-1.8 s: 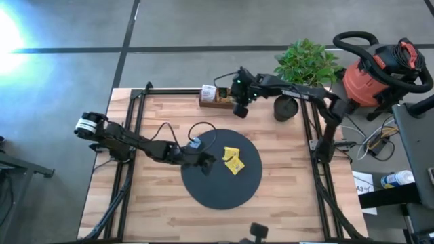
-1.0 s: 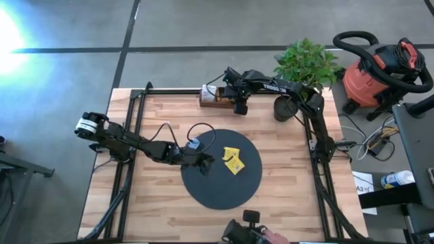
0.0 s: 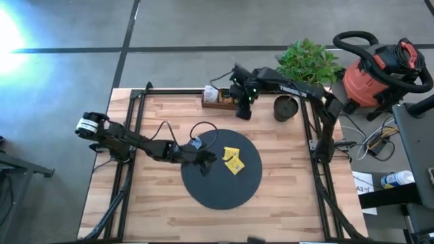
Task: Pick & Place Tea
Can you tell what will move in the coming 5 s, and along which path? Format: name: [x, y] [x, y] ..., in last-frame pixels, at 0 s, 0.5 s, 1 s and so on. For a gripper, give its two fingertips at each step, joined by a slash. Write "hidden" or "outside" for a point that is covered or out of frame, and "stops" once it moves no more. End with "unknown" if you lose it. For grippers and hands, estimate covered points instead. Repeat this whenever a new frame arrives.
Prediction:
yellow tea packet: [235, 165] [235, 165] [235, 165] [235, 165] [233, 165] [228, 165] [223, 167] stops
robot's left gripper: [215, 155]/[217, 158] [222, 163]/[223, 166] [230, 169]/[232, 172] [231, 169]/[233, 172] [230, 169]/[232, 172] [227, 168]/[229, 171] [213, 162]/[215, 165] [214, 157]/[217, 159] [220, 159]/[222, 161] [217, 153]/[220, 154] [217, 155]/[219, 157]
robot's right gripper: [238, 110]/[239, 105] [241, 159]/[242, 155] [238, 164]/[240, 161] [234, 170]/[235, 167] [237, 167]/[239, 163] [232, 172]/[233, 169] [227, 176]/[227, 174] stops

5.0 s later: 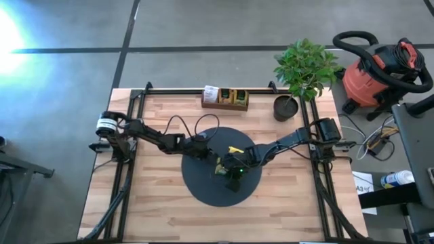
yellow tea packet: [222, 167] [222, 167] [222, 167] [222, 167] [222, 167] [225, 155] [230, 132] [236, 106] [239, 97] stops
robot's left gripper: [217, 155]/[219, 157] [218, 156]/[220, 157] [218, 159]/[220, 160] [222, 160]/[223, 162] [224, 164]/[224, 165] [224, 157]/[224, 157] [232, 103]/[232, 103] [243, 98]/[243, 98] [242, 97]/[242, 97] [242, 96]/[242, 96] [239, 100]/[240, 101]
robot's right gripper: [226, 178]/[227, 176] [226, 178]/[227, 176] [226, 178]/[227, 176] [226, 178]/[227, 176] [226, 178]/[227, 176] [237, 167]/[238, 165] [245, 144]/[246, 142] stops

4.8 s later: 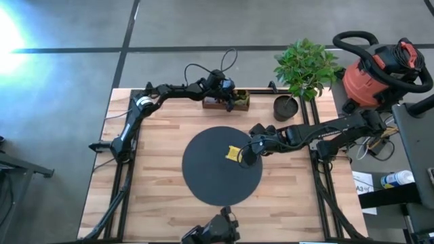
yellow tea packet: [235, 154] [235, 154] [235, 154] [234, 154] [234, 153] [232, 153] [232, 154] [232, 155] [234, 157] [236, 158] [245, 171]
robot's left gripper: [241, 98]/[241, 98] [236, 100]/[238, 103] [236, 106]/[236, 110] [228, 147]/[228, 151] [225, 146]/[227, 150] [227, 149]/[229, 152] [233, 151]/[234, 154] [231, 152]/[231, 152] [227, 145]/[227, 145] [232, 158]/[232, 158] [240, 172]/[240, 172]
robot's right gripper: [246, 145]/[248, 143] [247, 145]/[248, 144] [248, 155]/[249, 154] [239, 158]/[240, 157] [239, 159]/[241, 158] [238, 160]/[239, 158] [237, 160]/[239, 159] [236, 154]/[237, 152] [246, 138]/[247, 137] [247, 145]/[247, 144] [244, 155]/[243, 152]

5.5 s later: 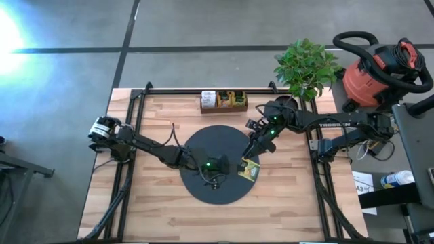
yellow tea packet: [249, 169] [250, 167] [251, 165] [249, 163] [240, 151] [235, 141] [233, 132] [232, 125] [232, 125] [231, 128] [229, 133]
robot's left gripper: [244, 171]/[244, 171] [247, 164]/[247, 164] [246, 164]/[246, 164] [247, 161]/[245, 163] [236, 136]/[237, 142] [224, 133]/[227, 138] [219, 124]/[221, 127] [218, 121]/[219, 124] [226, 123]/[227, 126] [226, 125]/[226, 125] [224, 133]/[224, 133]
robot's right gripper: [244, 158]/[242, 156] [245, 160]/[243, 158] [244, 160]/[243, 159] [243, 158]/[243, 158] [235, 146]/[235, 146] [230, 132]/[230, 132] [230, 130]/[230, 130] [229, 119]/[229, 119] [229, 119]/[229, 119] [229, 121]/[229, 121] [234, 131]/[235, 127]

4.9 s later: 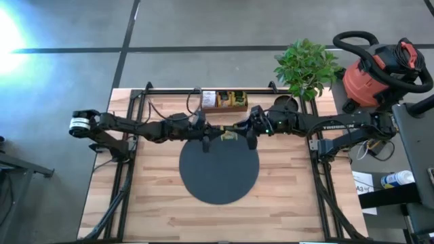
yellow tea packet: [229, 133] [229, 133] [228, 132] [228, 132] [228, 132] [231, 120] [234, 107] [235, 100] hidden hidden hidden
robot's left gripper: [225, 130]/[225, 130] [225, 134]/[225, 134] [224, 134]/[224, 134] [223, 134]/[223, 134] [224, 134]/[224, 134] [220, 121]/[222, 126] [213, 124]/[216, 130] [205, 126]/[208, 131] [200, 128]/[203, 133] stops
robot's right gripper: [231, 130]/[232, 127] [238, 134]/[240, 127] [231, 136]/[231, 128] [228, 134]/[228, 131] [229, 134]/[229, 134] [230, 127]/[230, 127] [238, 105]/[238, 105] [240, 104]/[240, 104] [240, 103]/[240, 103] [242, 105]/[242, 105] [241, 107]/[241, 107]

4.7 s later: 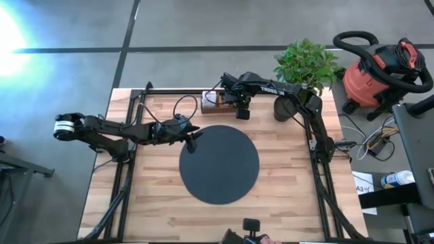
robot's right gripper: [241, 106]/[241, 106] [241, 107]/[241, 107] [241, 108]/[241, 105] [237, 99]/[239, 93] [230, 105]/[232, 98] [261, 130]/[262, 123] [283, 140]/[285, 135] [283, 145]/[282, 140] [284, 144]/[282, 138] [286, 136]/[285, 129] [283, 149]/[281, 142]

